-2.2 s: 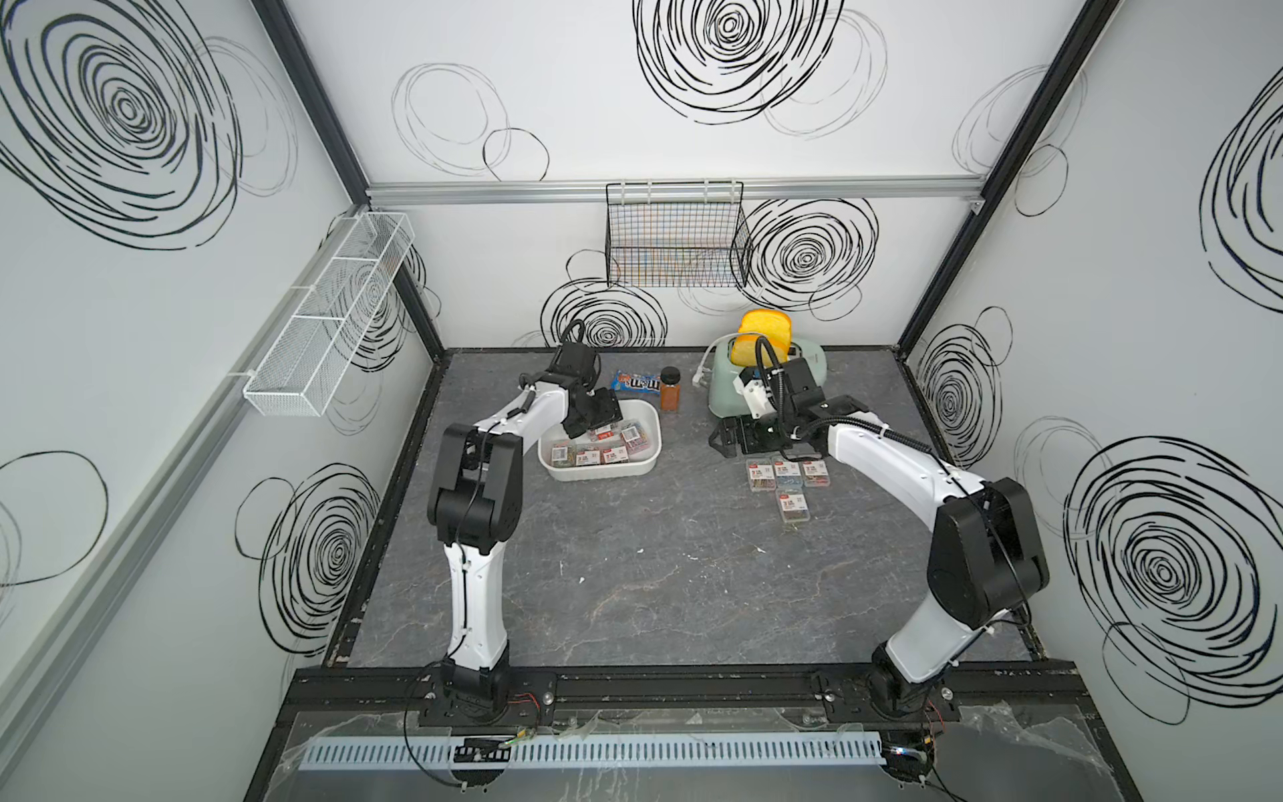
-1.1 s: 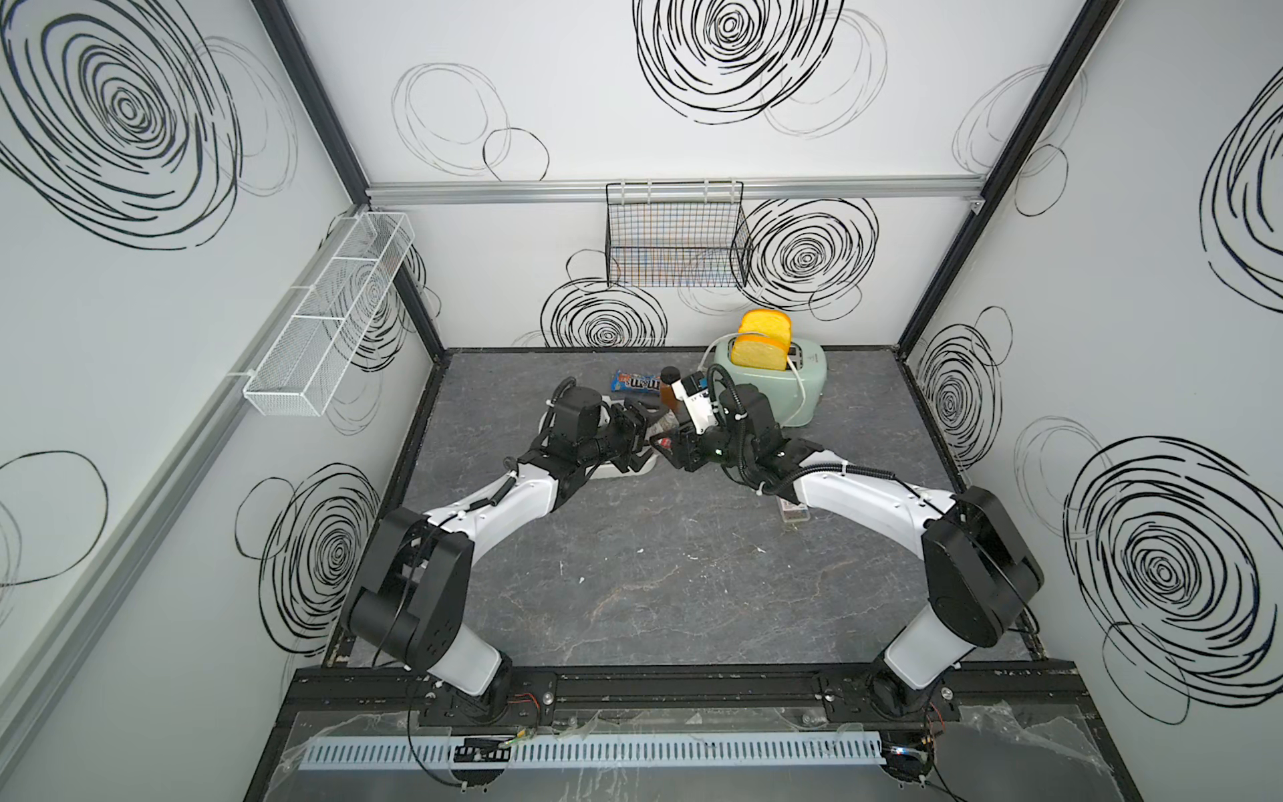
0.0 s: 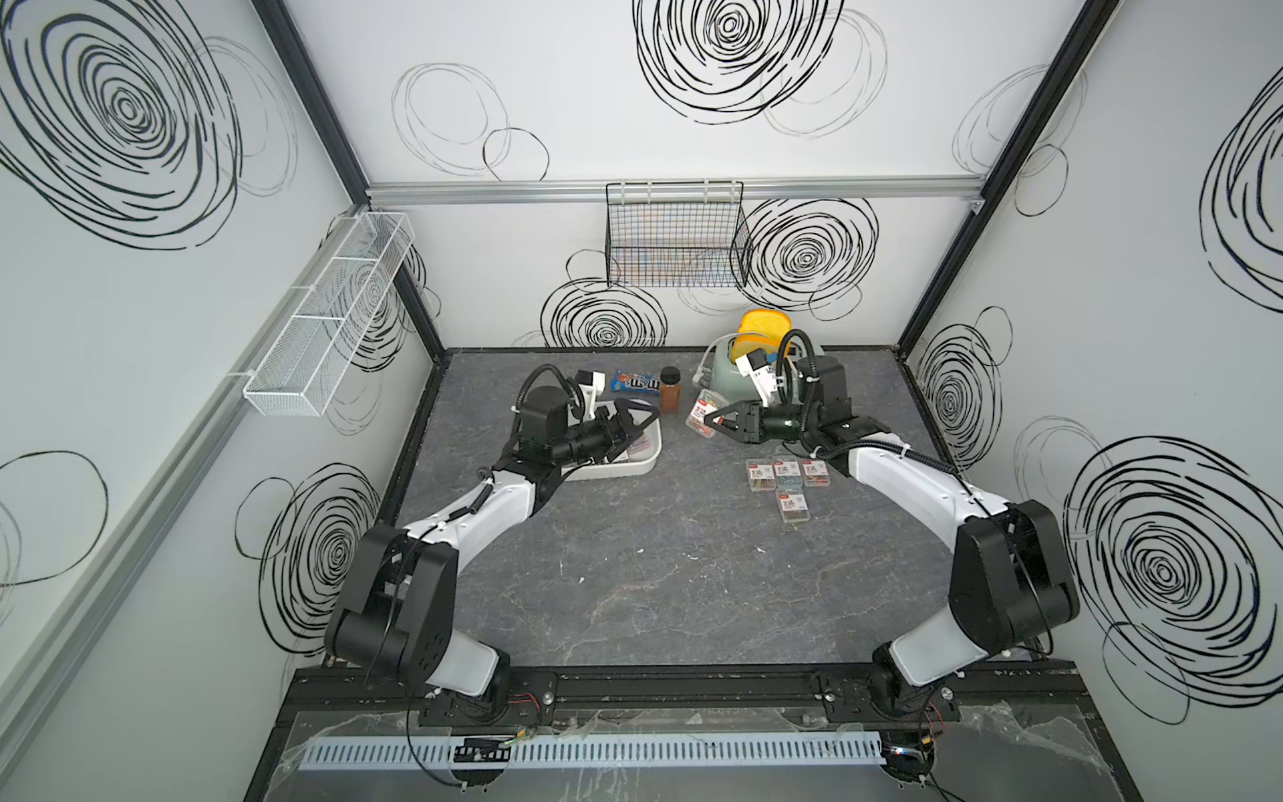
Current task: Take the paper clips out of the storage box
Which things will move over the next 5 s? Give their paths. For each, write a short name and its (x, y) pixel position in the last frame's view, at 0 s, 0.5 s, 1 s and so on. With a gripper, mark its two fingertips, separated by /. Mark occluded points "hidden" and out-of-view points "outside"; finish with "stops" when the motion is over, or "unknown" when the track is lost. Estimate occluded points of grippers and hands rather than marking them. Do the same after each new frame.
clear paper clip box with red label: (706, 413) (702, 431) (697, 433) (692, 435) (694, 435) (700, 434) (705, 437) (710, 441) (718, 443) (764, 464) (814, 492)
left gripper: (644, 435)/(658, 411) (660, 447)/(668, 435) (677, 447)/(684, 437) (678, 445)/(686, 435) (681, 444)/(688, 433) (690, 440)/(696, 428) (695, 444)/(703, 431) (700, 451)/(710, 435) stops
right gripper: (704, 417)/(716, 429) (702, 433)/(710, 443) (696, 435)/(704, 445) (692, 437)/(700, 447) (691, 428)/(702, 439) (684, 412)/(703, 426) (688, 414)/(707, 429) (696, 417)/(714, 433) (707, 420)/(724, 435) (751, 443)/(768, 456) (798, 474)/(818, 484)

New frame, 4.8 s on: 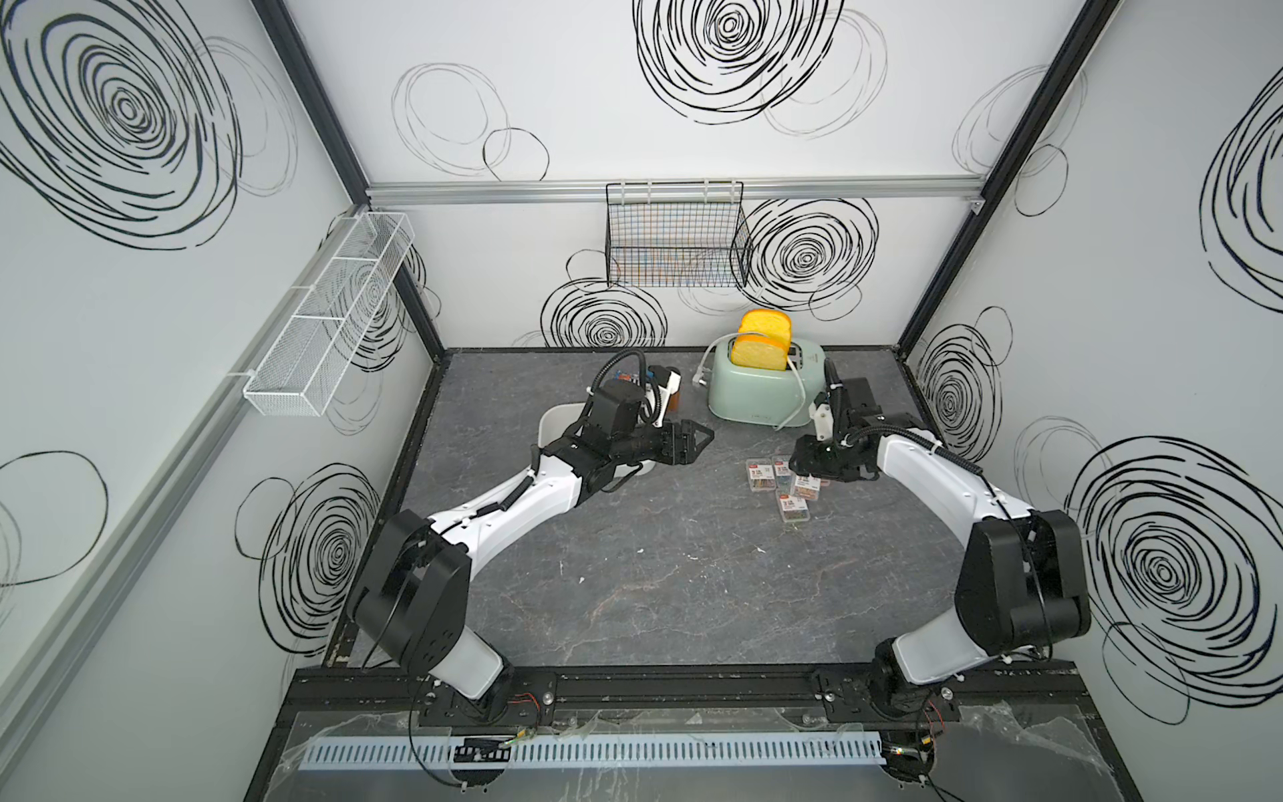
clear paper clip box with red label: (806, 485) (826, 503) stops
left gripper: (706, 445)/(714, 431) (708, 445)/(716, 433) (710, 447)/(718, 435) (710, 447)/(718, 435) (710, 445)/(718, 435) (708, 444)/(716, 434) (672, 427)/(680, 413) (629, 429)/(648, 417) (623, 427)/(645, 419) (623, 434)/(651, 426) (623, 439)/(652, 431)
right gripper: (790, 465)/(808, 477) (810, 487)/(834, 493) (810, 491)/(836, 497) (806, 493)/(834, 497) (804, 493)/(832, 497) (800, 492)/(831, 496) (786, 461)/(804, 471) (752, 435)/(768, 449) stops

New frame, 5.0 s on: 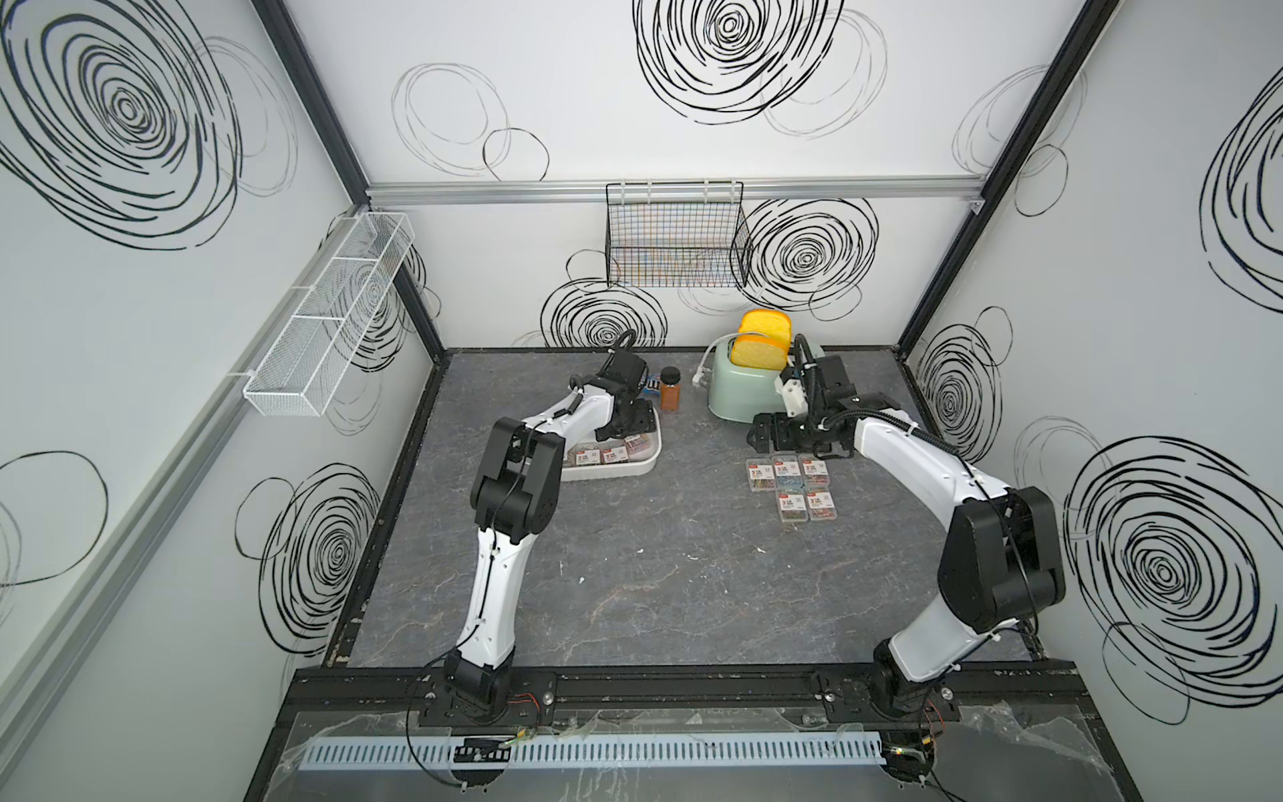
clear paper clip box with red label: (634, 437) (634, 437) (629, 439) (618, 411) (655, 417) (684, 403) (691, 397) (705, 395) (719, 424) (712, 442) (704, 449)
left gripper: (623, 439)/(652, 431) (621, 439)/(649, 431) (618, 439)/(645, 431) (605, 413)/(629, 395) (645, 423)/(664, 399) (672, 407)/(688, 379) (677, 403)/(693, 373) (669, 406)/(687, 378) (668, 418)/(687, 395) (687, 435)/(707, 418) (690, 443)/(708, 429)
right gripper: (746, 437)/(762, 451) (742, 437)/(758, 451) (732, 433)/(748, 449) (708, 427)/(726, 441) (684, 419)/(706, 433) (680, 407)/(698, 425) (683, 403)/(701, 421) (694, 411)/(708, 424) (708, 447)/(726, 462) (704, 465)/(723, 481) (696, 471)/(716, 487)

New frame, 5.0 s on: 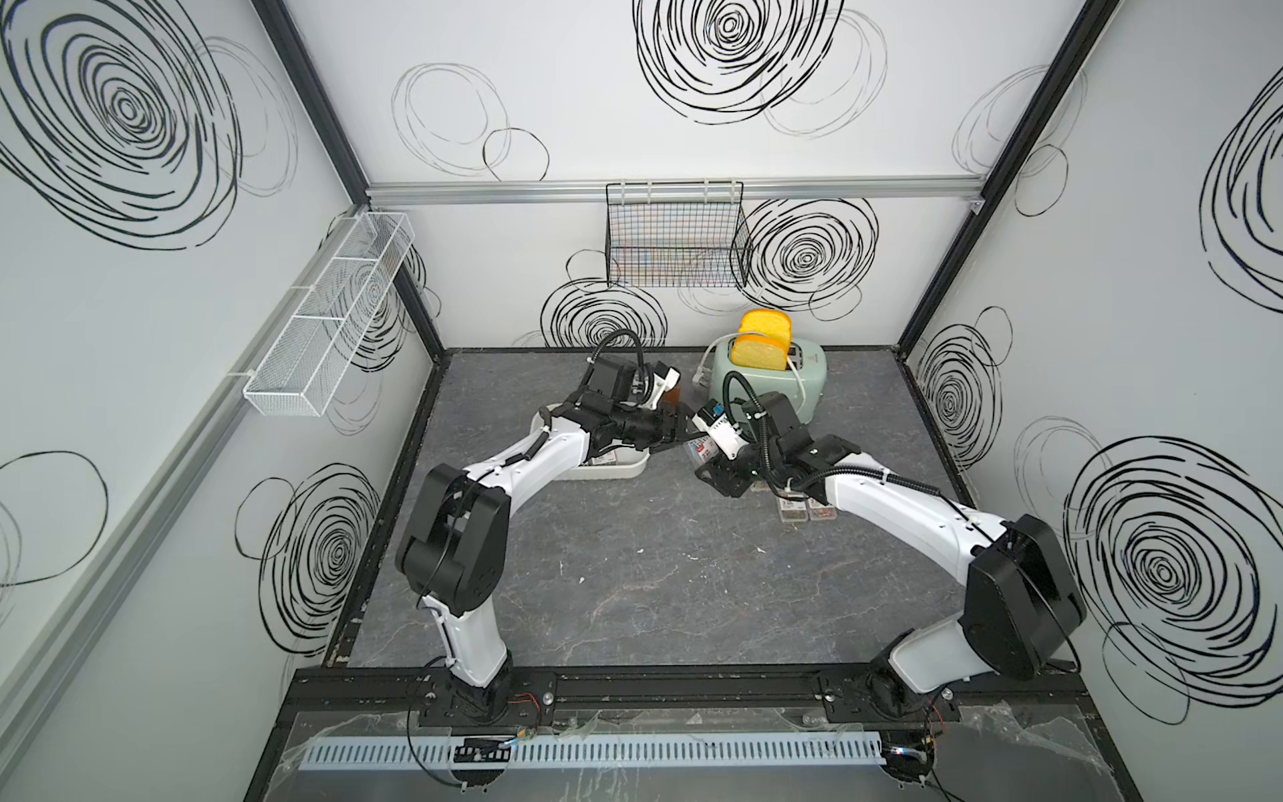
clear paper clip box with red label: (704, 449) (704, 455) (704, 459) (713, 460) (721, 460) (727, 458) (736, 463) (754, 486) (762, 506) stops
left gripper: (690, 443)/(708, 429) (696, 453)/(712, 440) (696, 455)/(712, 445) (704, 456)/(720, 446) (712, 462)/(728, 451) (719, 467)/(735, 455) (709, 461)/(725, 449) (680, 446)/(696, 434) stops
right gripper: (696, 471)/(716, 487) (696, 477)/(716, 491) (694, 480)/(716, 496) (703, 485)/(725, 503) (710, 483)/(732, 504) (713, 479)/(735, 499) (720, 483)/(741, 502) (735, 496)/(754, 510) (744, 504)/(764, 513) stops

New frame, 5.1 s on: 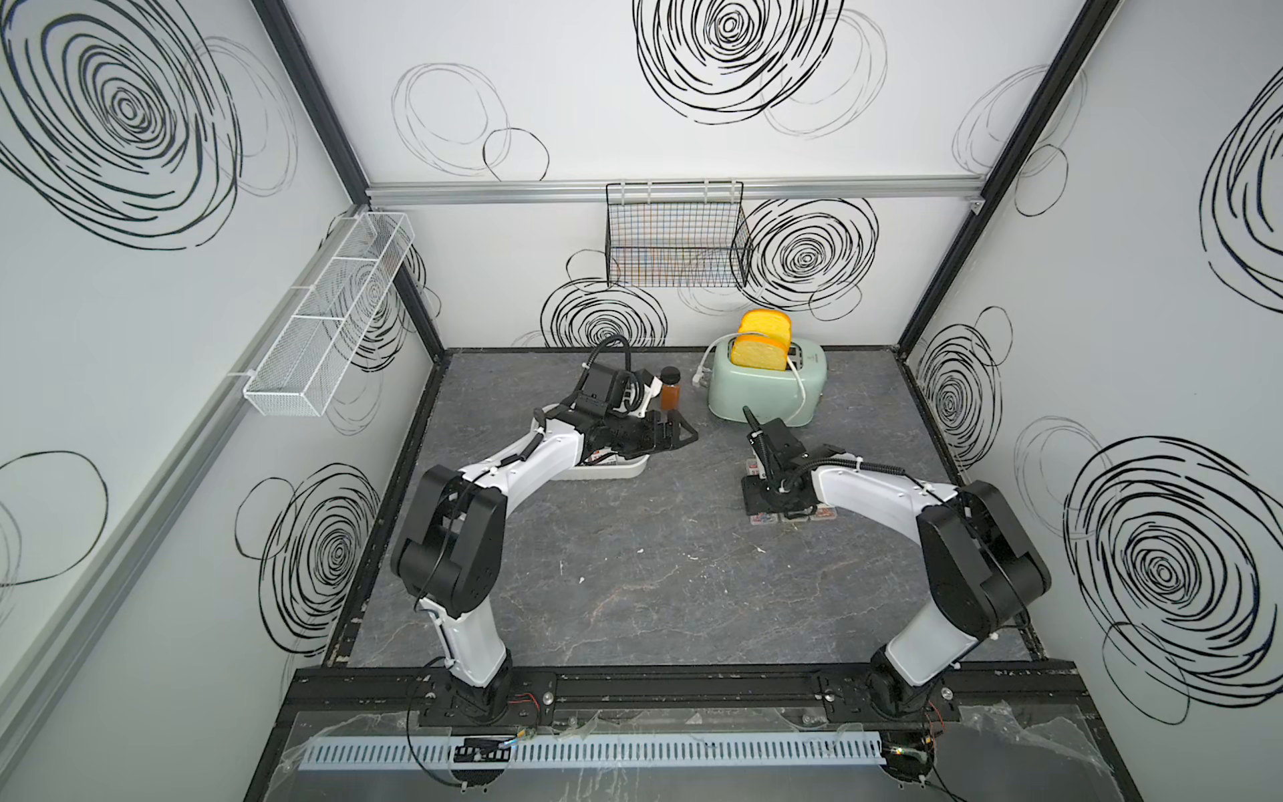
left gripper: (684, 447)/(700, 435) (677, 444)/(694, 432) (667, 440)/(685, 427) (662, 439)/(680, 425) (658, 441)/(678, 427) (658, 441)/(678, 427) (642, 429)/(659, 416) (616, 432)/(636, 423) (607, 450)/(634, 446) (607, 461)/(635, 458) (606, 463)/(632, 461)
right gripper: (744, 507)/(770, 513) (733, 508)/(755, 516) (717, 509)/(733, 520) (714, 509)/(728, 521) (715, 509)/(728, 521) (714, 509)/(728, 521) (698, 489)/(712, 503) (692, 459)/(706, 474) (695, 449)/(709, 465) stops

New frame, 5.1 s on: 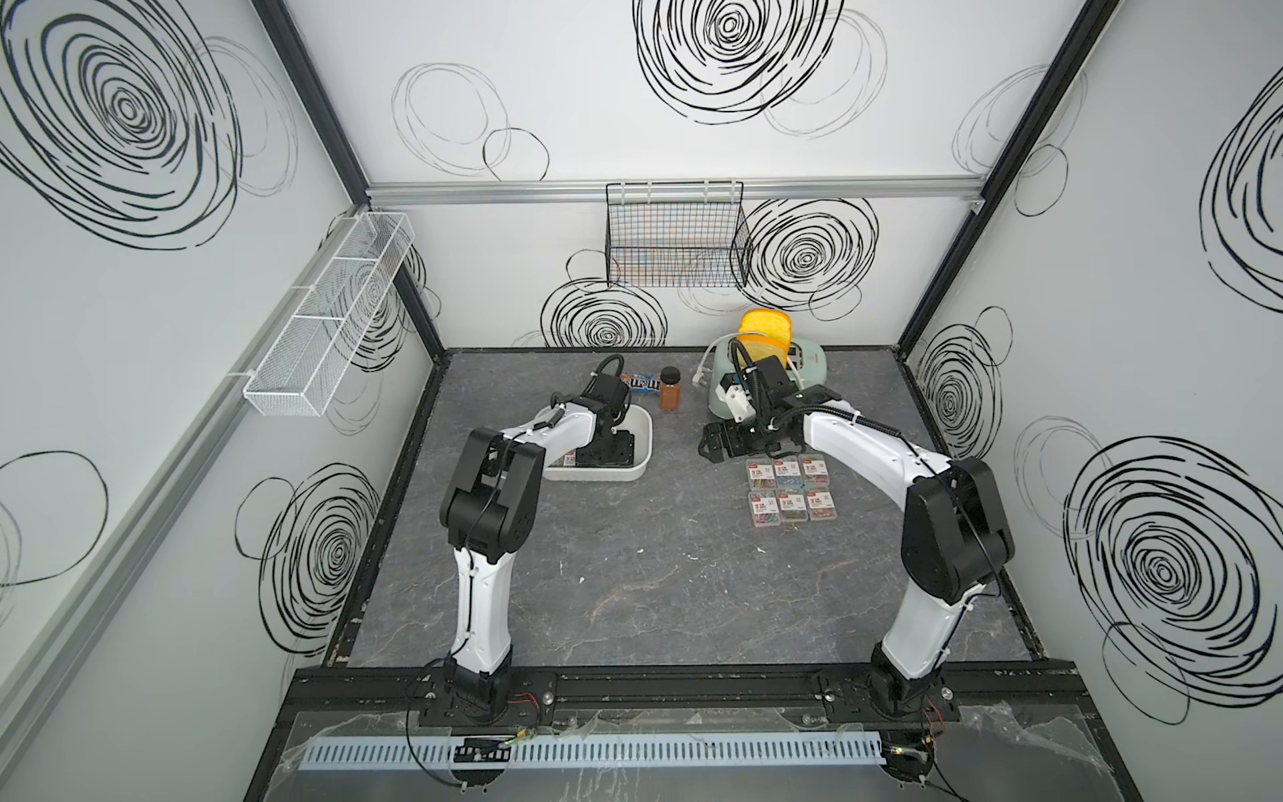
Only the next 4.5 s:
clear paper clip box with red label: hidden hidden (625, 439) (643, 448) (666, 457) (671, 448) (676, 445) (679, 442) (691, 438) (702, 440)
left gripper: (605, 463)/(631, 461) (610, 454)/(637, 449) (615, 445)/(642, 436) (638, 451)/(660, 439) (660, 463)/(679, 447) (661, 458)/(679, 438) (668, 454)/(684, 434) (668, 451)/(684, 431) (669, 445)/(684, 428) (671, 437)/(684, 424)
right gripper: (698, 447)/(714, 461) (693, 439)/(711, 453) (688, 430)/(709, 444) (683, 440)/(705, 456) (675, 451)/(698, 471) (665, 460)/(690, 479) (664, 461)/(690, 479) (669, 459)/(693, 476) (686, 454)/(705, 469) (706, 453)/(719, 464)

